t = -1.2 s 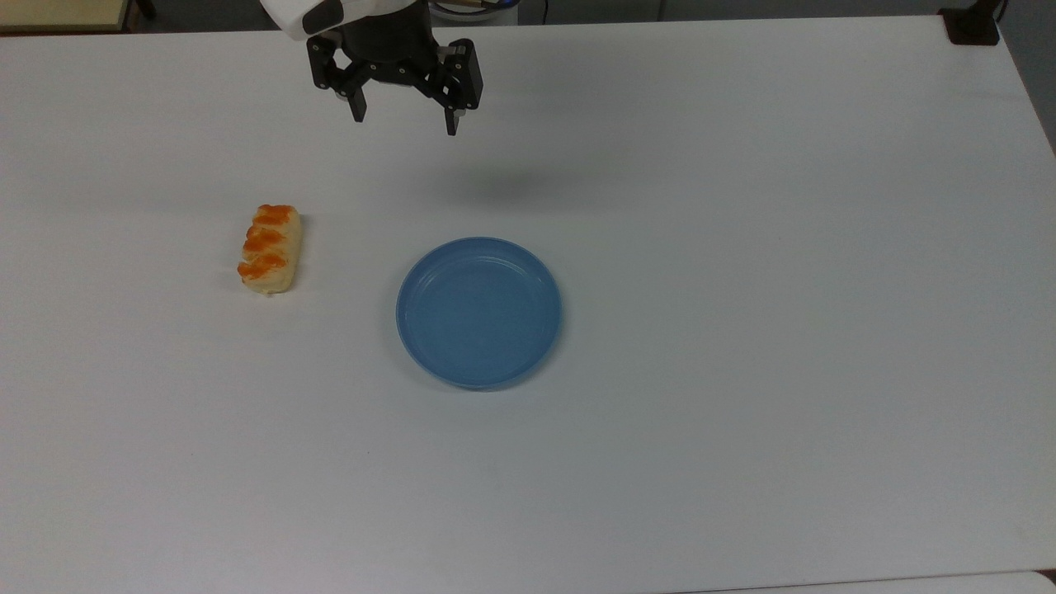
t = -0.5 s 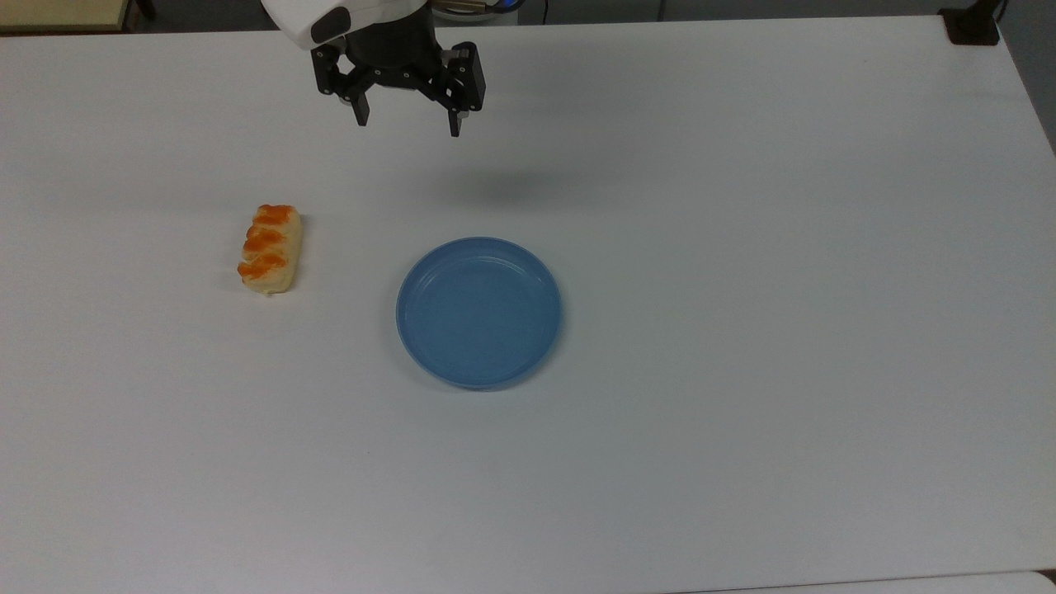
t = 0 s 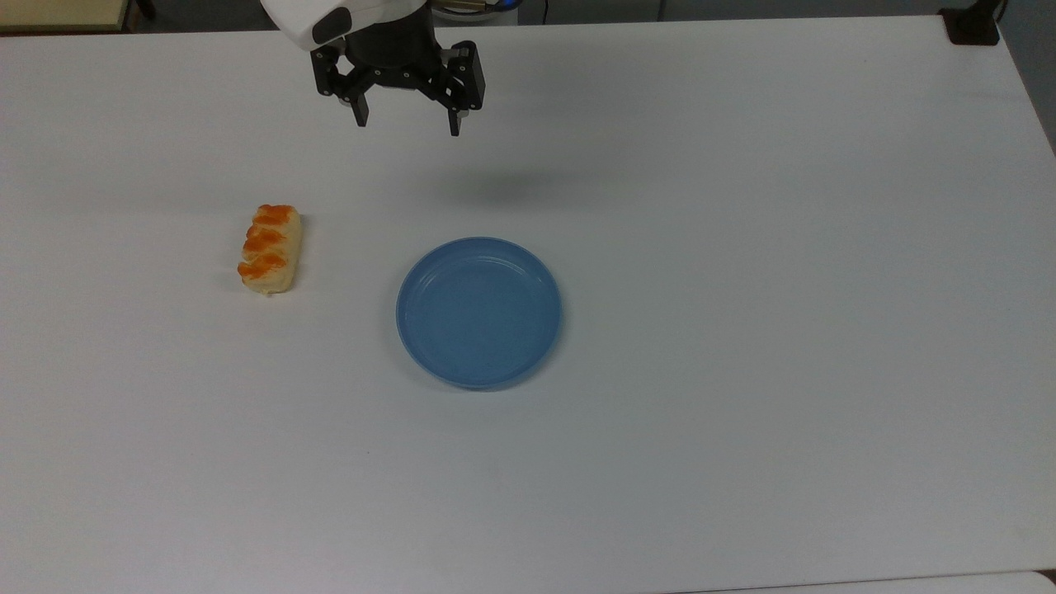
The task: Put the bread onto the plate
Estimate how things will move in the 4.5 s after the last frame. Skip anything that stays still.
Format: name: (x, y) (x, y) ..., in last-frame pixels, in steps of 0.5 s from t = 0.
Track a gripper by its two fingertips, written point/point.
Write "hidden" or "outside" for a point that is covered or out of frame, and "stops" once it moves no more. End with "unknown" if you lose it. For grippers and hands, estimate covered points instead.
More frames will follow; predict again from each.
golden bread roll: (271, 249) (271, 249) (271, 249) (271, 249) (271, 249) (311, 251) (387, 255) (472, 289) (483, 310) (483, 310)
gripper: (366, 120)/(451, 128) (322, 119)/(408, 123) (216, 133)/(298, 143) (224, 211)/(299, 221) (235, 236)/(307, 245) (262, 248)/(289, 251) (365, 249)/(394, 249) (454, 280)/(488, 280) (435, 288)/(510, 293) (365, 146)/(450, 156)

